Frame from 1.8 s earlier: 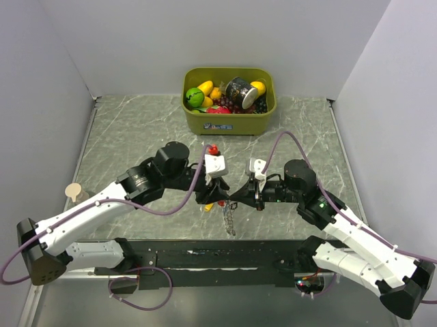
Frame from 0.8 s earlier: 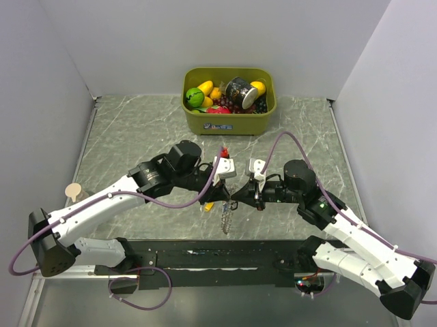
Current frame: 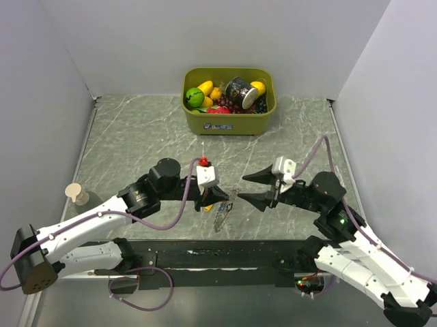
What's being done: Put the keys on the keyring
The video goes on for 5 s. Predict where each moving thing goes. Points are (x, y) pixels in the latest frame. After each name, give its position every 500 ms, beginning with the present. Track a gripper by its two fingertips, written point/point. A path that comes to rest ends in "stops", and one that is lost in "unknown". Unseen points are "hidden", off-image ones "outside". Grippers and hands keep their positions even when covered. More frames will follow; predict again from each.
red-tagged key: hidden (234, 196) hidden hidden (226, 193) hidden hidden hidden (224, 198) (228, 197) (230, 197)
black-tagged key: (229, 206) (233, 207) (234, 206) (235, 204) (236, 202) (236, 202) (236, 201) stops
robot's left gripper: (228, 198)/(228, 198) (232, 198)/(232, 198) (232, 197)/(232, 197) (231, 191)/(232, 198) (223, 175)/(226, 191) (228, 188)/(229, 197) (232, 192)/(232, 196) stops
robot's right gripper: (236, 193)/(241, 177) (234, 197)/(236, 188) (233, 196)/(233, 194) (233, 195)/(233, 195) (231, 191)/(231, 191) stops

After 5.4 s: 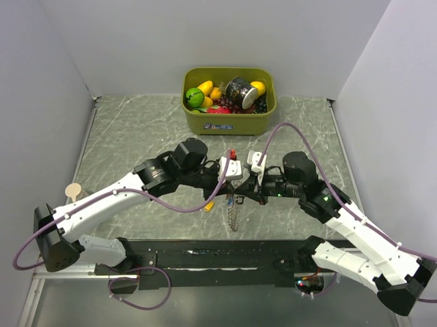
large metal keyring disc: (234, 207) (236, 206) (237, 208) (235, 207) (230, 200) (228, 207) (227, 210) (231, 203) (230, 203) (230, 200) (231, 195)
red-tagged key: (229, 196) hidden hidden hidden hidden hidden hidden hidden (236, 198) hidden (227, 186)
black-tagged key: (240, 200) (239, 202) (239, 202) (238, 201) (234, 199) hidden hidden (234, 198) hidden (235, 192) (237, 188)
blue-tagged key: (230, 202) (231, 203) (232, 203) (232, 202) hidden hidden (225, 202) (227, 199) (228, 198) (229, 195) (228, 192)
robot's left gripper: (234, 192)/(234, 192) (234, 193)/(234, 193) (237, 192)/(237, 192) (237, 195)/(237, 195) (235, 175)/(236, 194) (228, 190)/(228, 196) (229, 190)/(229, 196) (232, 191)/(232, 191) (234, 191)/(234, 191) (234, 183)/(234, 183) (233, 179)/(233, 179)
robot's right gripper: (234, 191)/(234, 191) (239, 192)/(245, 175) (236, 195)/(237, 188) (237, 192)/(237, 192) (232, 191)/(232, 191) (231, 192)/(231, 192) (231, 192)/(231, 192) (232, 191)/(232, 191) (233, 192)/(234, 190) (233, 186)/(237, 176) (238, 180)/(238, 179)

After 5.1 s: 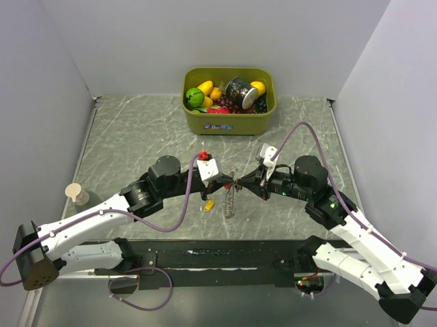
robot's right gripper: (238, 181)/(238, 180) (236, 183)/(237, 180) (239, 190)/(245, 175) (232, 183)/(237, 171) (238, 175)/(238, 175) (238, 175)/(238, 175) (235, 180)/(235, 180) (240, 182)/(244, 174) (233, 187)/(237, 177) (234, 183)/(234, 183) (230, 186)/(230, 186)

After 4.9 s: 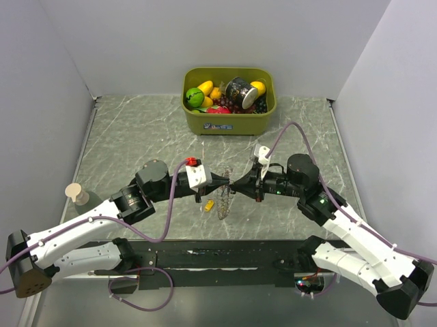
large metal keyring disc: (225, 193) (226, 195) (224, 201) (236, 205) (251, 209) (257, 216) (257, 221) stops
black-tagged key: (232, 191) (231, 193) (229, 198) (241, 202) (255, 205) (254, 214) (248, 222) stops
blue-tagged key: (223, 191) (223, 194) (220, 199) (233, 203) (249, 206) (250, 209) hidden hidden hidden hidden hidden
robot's left gripper: (229, 180)/(229, 180) (228, 181)/(228, 181) (224, 188)/(224, 188) (228, 190)/(228, 190) (254, 197)/(254, 197) (247, 209)/(247, 209) (239, 205)/(245, 220) (223, 173)/(238, 187) (206, 157)/(225, 165) (230, 178)/(244, 188) (236, 185)/(245, 193)
robot's right gripper: (230, 186)/(230, 186) (235, 189)/(241, 174) (241, 178)/(254, 164) (242, 184)/(256, 172) (256, 180)/(275, 172) (256, 181)/(275, 176) (250, 186)/(268, 183) (250, 192)/(268, 191) (252, 196)/(266, 196) (248, 203)/(257, 203) (252, 210)/(252, 210)

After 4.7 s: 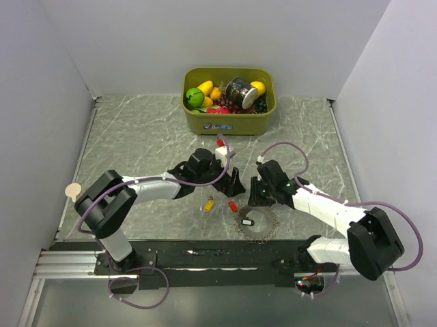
large metal keyring disc: (257, 221) (257, 221) (257, 221) (257, 221) (256, 221) (256, 221) (254, 220) (243, 213) (234, 207) (235, 216) (234, 211)
red-tagged key: (233, 206) (233, 206) (233, 207) (233, 208) (232, 206) (231, 205) (231, 205) (228, 205) (226, 206) (232, 218) (232, 215)
black-tagged key: (247, 222) (247, 222) (248, 222) (248, 222) (248, 222) (248, 222) (246, 221) (239, 218) (232, 215) (238, 227) (235, 222)
blue-tagged key: hidden hidden hidden hidden hidden hidden hidden hidden (224, 217) (237, 227) (230, 224)
robot's left gripper: (232, 179)/(245, 190) (238, 194)/(244, 200) (242, 204)/(243, 206) (237, 202)/(240, 206) (225, 179)/(233, 187) (217, 177)/(227, 187) (217, 178)/(226, 188) (215, 176)/(225, 186) (220, 178)/(226, 189) (228, 187)/(229, 199) (227, 187)/(230, 198)
robot's right gripper: (249, 204)/(254, 204) (252, 211)/(252, 211) (252, 211)/(252, 211) (250, 206)/(250, 206) (238, 209)/(243, 208) (235, 207)/(241, 205) (240, 208)/(240, 208) (241, 198)/(241, 198) (236, 199)/(236, 199) (234, 205)/(234, 205) (238, 204)/(238, 204)

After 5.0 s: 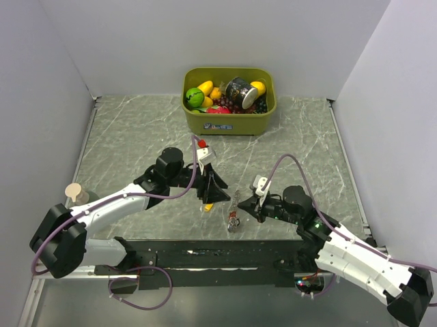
large metal keyring disc: (234, 211) (239, 210) (242, 215) (246, 225) (246, 225) (246, 225) (245, 225) (242, 222) (239, 218) (237, 213) (235, 208)
red-tagged key: (232, 215) (235, 210) (232, 209) (227, 212) (227, 212) (227, 212) (227, 212) (224, 209) (222, 205) (220, 201) (218, 195)
black-tagged key: (235, 222) (239, 218) (240, 221) (239, 229) (239, 230) (239, 230) (239, 230) (236, 227) (232, 223) (229, 218) (227, 210)
blue-tagged key: (230, 224) (231, 220) (228, 221) (224, 226) (223, 227) (223, 227) (223, 227) (220, 223) (217, 219) (213, 215) (210, 212)
robot's left gripper: (227, 187)/(230, 198) (225, 187)/(229, 198) (224, 187)/(229, 198) (222, 180)/(229, 195) (225, 179)/(234, 190) (232, 189)/(240, 196) (230, 197)/(238, 202) (233, 206)/(237, 209) (236, 207)/(236, 207) (230, 196)/(236, 198) (220, 181)/(227, 184)
robot's right gripper: (237, 205)/(237, 205) (247, 199)/(247, 199) (232, 200)/(232, 200) (232, 216)/(238, 206) (249, 193)/(268, 187) (254, 209)/(271, 211) (259, 223)/(267, 224) (255, 227)/(264, 229) (249, 220)/(258, 221) (248, 209)/(254, 209) (247, 203)/(252, 203)

